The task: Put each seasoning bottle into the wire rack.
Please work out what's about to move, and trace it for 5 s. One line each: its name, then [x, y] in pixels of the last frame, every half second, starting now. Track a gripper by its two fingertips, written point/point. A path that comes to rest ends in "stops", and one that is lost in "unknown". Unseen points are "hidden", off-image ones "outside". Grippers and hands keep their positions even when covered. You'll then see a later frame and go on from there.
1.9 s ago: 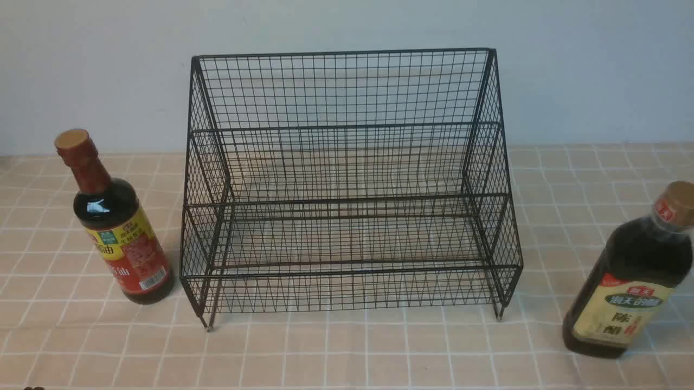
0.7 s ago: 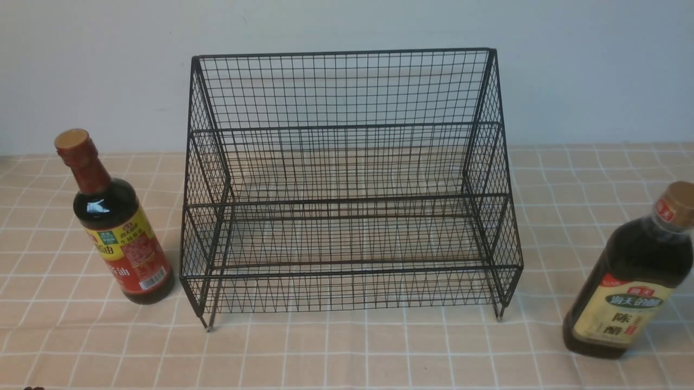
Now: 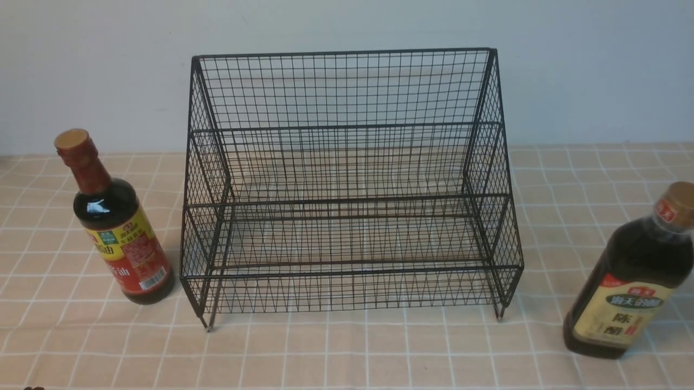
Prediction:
dark vinegar bottle with cream label: [632, 275] [632, 275] [632, 275] [631, 276] [646, 222] [646, 130] [536, 113] [464, 163] [458, 199] [453, 211] [450, 210]
right gripper: outside outside [622, 190]/[642, 236] [625, 197]/[638, 234] [651, 137]/[662, 168] outside [452, 13]/[477, 47] [440, 70]/[462, 101] [432, 126]/[451, 154] [442, 125]/[473, 156] [514, 74]/[573, 118]

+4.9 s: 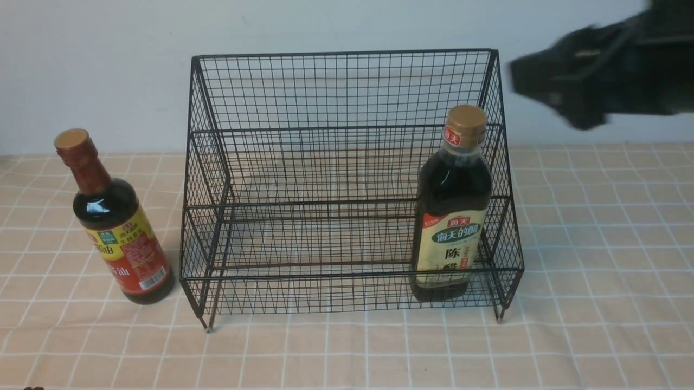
left gripper: [28, 388]/[39, 388] [28, 388]/[39, 388] [28, 388]/[39, 388] [28, 388]/[39, 388] [28, 388]/[39, 388] [28, 388]/[39, 388] [28, 387]/[38, 386] [27, 387]/[38, 385] outside [17, 90]/[51, 180] [74, 116]/[100, 179]

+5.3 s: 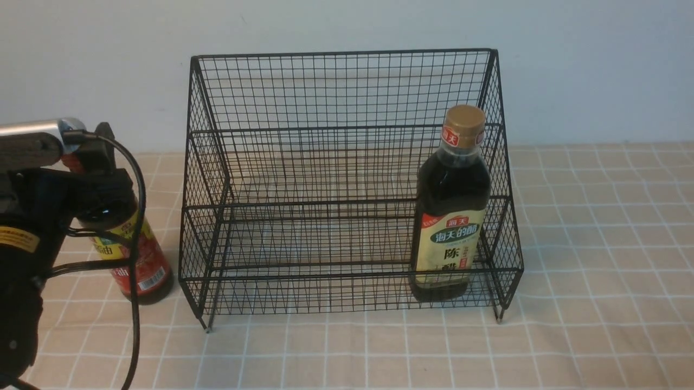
soy sauce bottle with red and yellow label: [116, 223] [111, 222] [85, 159] [110, 83] [196, 90] [240, 114] [258, 152] [264, 174] stops
left gripper: [104, 129]/[126, 179] [98, 149]/[136, 183] [82, 73]/[112, 112] outside [220, 0]/[256, 17] [252, 21]/[280, 56] [276, 65]/[298, 101] [277, 79]/[294, 105] [207, 66]/[226, 90] [128, 167]/[104, 246] [67, 215]/[21, 348]

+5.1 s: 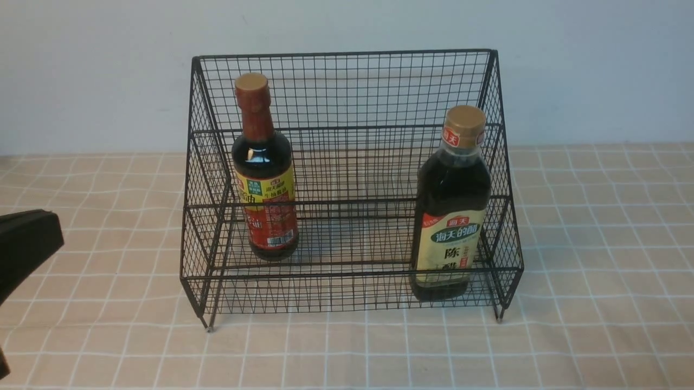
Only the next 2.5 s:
left gripper: [54, 224]/[4, 368] [48, 278]/[19, 374] [42, 333]/[33, 381] [36, 387]/[48, 387] stops

